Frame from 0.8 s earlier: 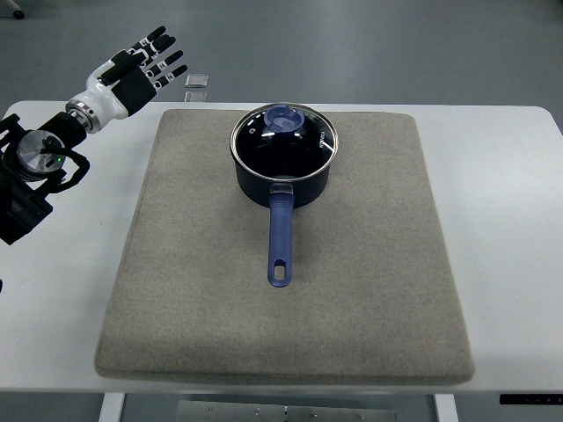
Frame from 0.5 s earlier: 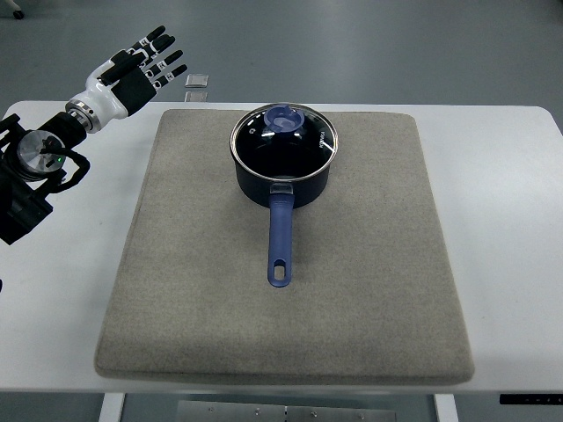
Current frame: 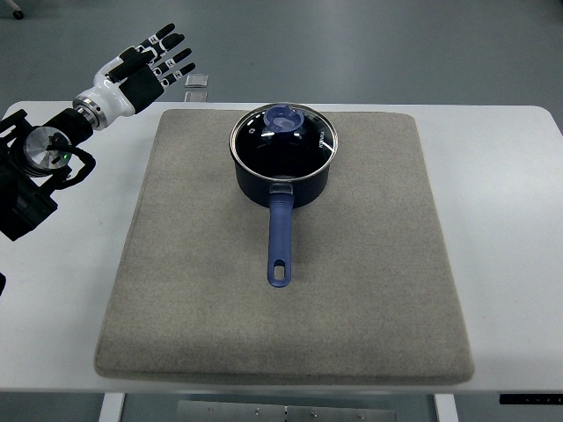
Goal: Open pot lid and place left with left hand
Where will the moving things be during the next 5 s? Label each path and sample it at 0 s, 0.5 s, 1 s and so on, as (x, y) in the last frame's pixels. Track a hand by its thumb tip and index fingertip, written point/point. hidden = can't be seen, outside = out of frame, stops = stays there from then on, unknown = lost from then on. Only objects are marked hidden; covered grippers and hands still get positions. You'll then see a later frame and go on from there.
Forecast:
black and white robot hand: (152, 55)/(173, 25) (188, 70)/(213, 25) (214, 89)/(234, 27) (233, 113)/(258, 42) (242, 129)/(287, 65) (254, 134)/(309, 85) (256, 140)/(313, 99) (255, 145)/(310, 107) (256, 149)/(308, 113) (264, 144)/(304, 113) (268, 141)/(302, 112)

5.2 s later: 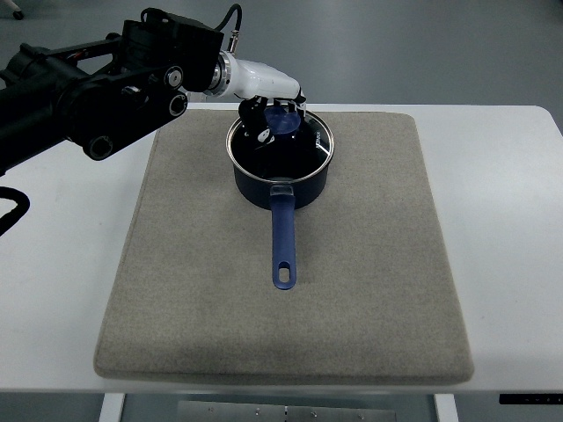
glass pot lid with blue knob: (280, 144) (269, 120) (230, 96) (176, 118) (169, 151) (176, 162) (182, 166) stops
black and white robot hand: (268, 141)/(302, 113) (261, 117)/(290, 90) (224, 93)/(249, 68) (171, 116)/(194, 93) (165, 149)/(186, 126) (169, 164)/(196, 126) (175, 167)/(202, 114) (185, 138)/(192, 83) (193, 99)/(188, 61) (165, 81)/(182, 50) (145, 74)/(174, 46)

